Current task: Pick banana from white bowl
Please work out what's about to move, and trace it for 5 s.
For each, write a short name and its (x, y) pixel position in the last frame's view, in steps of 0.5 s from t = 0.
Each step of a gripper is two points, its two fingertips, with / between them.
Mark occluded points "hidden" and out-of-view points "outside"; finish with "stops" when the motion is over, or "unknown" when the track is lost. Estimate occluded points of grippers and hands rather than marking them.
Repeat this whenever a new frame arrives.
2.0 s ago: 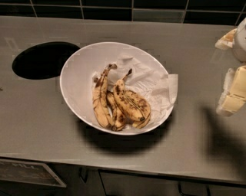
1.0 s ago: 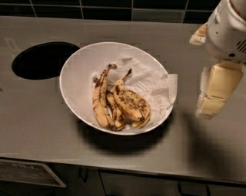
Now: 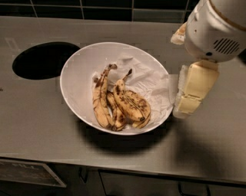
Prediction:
robot gripper: (179, 116)/(173, 41) (173, 116)/(168, 42) (157, 118)/(157, 42) (152, 115)/(159, 43) (146, 112)/(160, 44) (138, 109)/(160, 45) (125, 106)/(157, 48) (120, 105)/(155, 53) (111, 108)/(150, 67) (108, 110)/(150, 73) (105, 113)/(151, 79)

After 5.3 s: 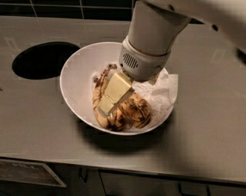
robot gripper: (103, 115)/(151, 83) (105, 118)/(149, 88) (108, 121)/(150, 91) (112, 121)/(153, 93) (118, 120)/(156, 92) (117, 121)/(154, 94) (115, 122)/(149, 96) (118, 121)/(147, 98) (121, 120)/(146, 99) (124, 118)/(144, 101) (127, 117)/(142, 103)

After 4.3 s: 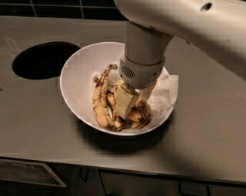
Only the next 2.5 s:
brown-spotted ripe banana: (127, 101) (127, 101) (128, 101) (131, 97) (135, 92) (137, 90)
robot gripper: (123, 119)/(145, 101) (126, 117)/(142, 103) (128, 116)/(140, 105) (131, 109)/(141, 99) (134, 103)/(143, 92) (136, 98)/(144, 88)

